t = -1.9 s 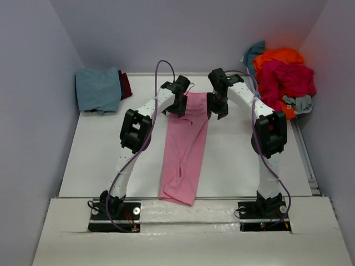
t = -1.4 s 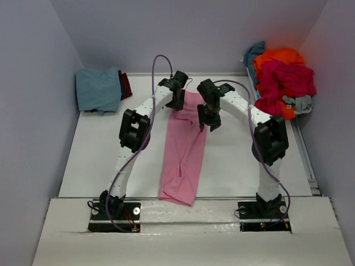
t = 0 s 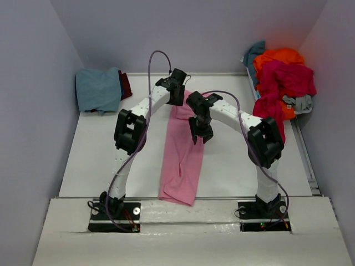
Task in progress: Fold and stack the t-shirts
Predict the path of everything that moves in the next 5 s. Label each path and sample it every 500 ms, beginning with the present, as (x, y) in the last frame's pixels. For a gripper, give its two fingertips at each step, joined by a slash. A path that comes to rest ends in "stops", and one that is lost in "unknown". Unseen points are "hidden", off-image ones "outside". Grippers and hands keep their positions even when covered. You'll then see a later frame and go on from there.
pink t-shirt: (185, 146) (185, 146) (185, 146) (185, 146) (185, 146) (185, 146) (185, 146) (183, 143) (180, 139) stops
robot's left gripper: (164, 103)/(177, 105) (170, 106)/(183, 108) (170, 110)/(183, 112) (170, 110)/(182, 112) (170, 110)/(182, 112) (170, 110)/(182, 112) (165, 109)/(178, 110) (164, 108)/(176, 109) (161, 104)/(174, 105) (158, 104)/(171, 104) (156, 104)/(169, 104)
robot's right gripper: (195, 144)/(203, 143) (195, 144)/(203, 143) (195, 145)/(203, 145) (196, 155)/(203, 154) (189, 161)/(196, 160) (188, 166)/(194, 164) (189, 166)/(195, 165) (187, 161)/(194, 159) (186, 154)/(193, 153) (190, 148)/(198, 146) (191, 152)/(199, 150)

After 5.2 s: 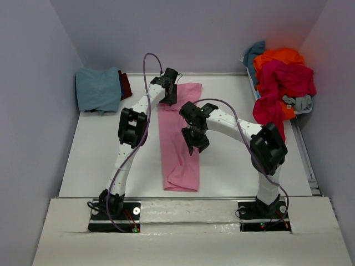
robot's right gripper: (191, 154)/(198, 152) (188, 175)/(195, 172) (188, 188)/(195, 184) (190, 190)/(197, 187) (191, 189)/(197, 186) (197, 189)/(198, 188) (202, 189)/(205, 188) (186, 178)/(192, 176) (180, 177)/(186, 175) (173, 177)/(178, 174) (175, 183)/(180, 180)

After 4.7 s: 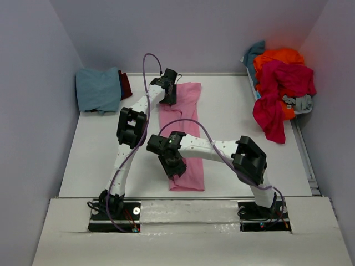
robot's left gripper: (156, 104)/(169, 105) (156, 104)/(169, 105) (156, 104)/(169, 105) (156, 104)/(169, 105) (155, 104)/(169, 105) (155, 104)/(168, 105) (155, 104)/(168, 105) (154, 104)/(167, 104) (153, 105)/(166, 105) (146, 106)/(160, 107) (151, 106)/(165, 107)
robot's right gripper: (173, 179)/(179, 176) (176, 185)/(181, 182) (183, 182)/(183, 182) (198, 177)/(198, 177) (210, 180)/(210, 180) (207, 181)/(207, 181) (195, 181)/(195, 181) (188, 187)/(193, 185) (184, 182)/(199, 176) (185, 172)/(201, 168) (187, 170)/(204, 166)

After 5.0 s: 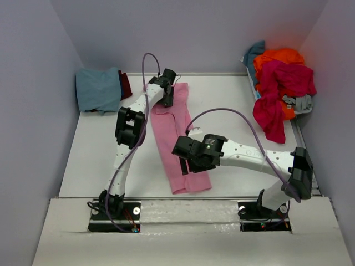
robot's left gripper: (151, 106)/(165, 107) (145, 112)/(159, 113) (144, 110)/(159, 111) (142, 119)/(158, 119) (149, 111)/(164, 110) (142, 111)/(156, 108) (144, 118)/(159, 114) stops
robot's right gripper: (187, 170)/(204, 166) (197, 159)/(213, 159) (194, 161)/(209, 159) (190, 134)/(204, 134) (187, 109)/(196, 111) (181, 107)/(189, 108) (175, 115)/(181, 116) (180, 115)/(188, 117) (180, 107)/(188, 110) (177, 100)/(184, 103) (174, 104)/(180, 107)

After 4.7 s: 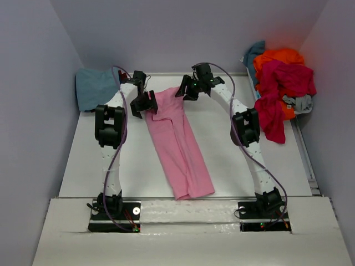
pink t-shirt: (176, 144) (176, 144) (176, 145) (176, 145) (176, 145) (178, 144) (180, 144) (182, 143) (183, 141) (184, 140) (184, 139)
robot's left gripper: (143, 118)/(156, 113) (143, 118)/(157, 113) (143, 118)/(157, 113) (143, 118)/(157, 113) (143, 118)/(157, 113) (142, 117)/(156, 114) (149, 116)/(164, 116) (154, 112)/(168, 112) (159, 110)/(173, 110) stops
robot's right gripper: (175, 97)/(182, 99) (173, 105)/(179, 108) (178, 108)/(181, 110) (171, 99)/(175, 100) (167, 114)/(171, 116) (170, 114)/(174, 115) (177, 111)/(181, 113) (185, 112)/(190, 113) (189, 112)/(194, 113) (194, 105)/(199, 107) (194, 103)/(201, 105)

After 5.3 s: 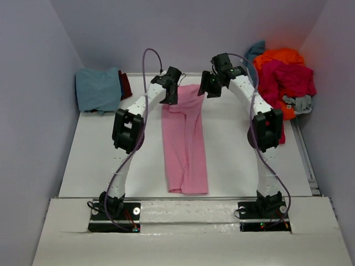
robot's left gripper: (154, 103)/(169, 104) (153, 139)/(169, 140) (154, 163)/(171, 164) (158, 180)/(175, 182) (163, 182)/(179, 184) (166, 185)/(183, 187) (166, 188)/(182, 188) (168, 189)/(182, 189) (170, 190)/(180, 190) (167, 193)/(173, 193) (157, 190)/(171, 190)
robot's right gripper: (198, 95)/(206, 97) (202, 142)/(211, 143) (205, 163)/(214, 164) (199, 182)/(208, 182) (201, 188)/(210, 189) (199, 190)/(208, 191) (199, 191)/(206, 192) (199, 191)/(206, 192) (199, 190)/(206, 191) (202, 191)/(203, 191) (202, 191)/(203, 191)

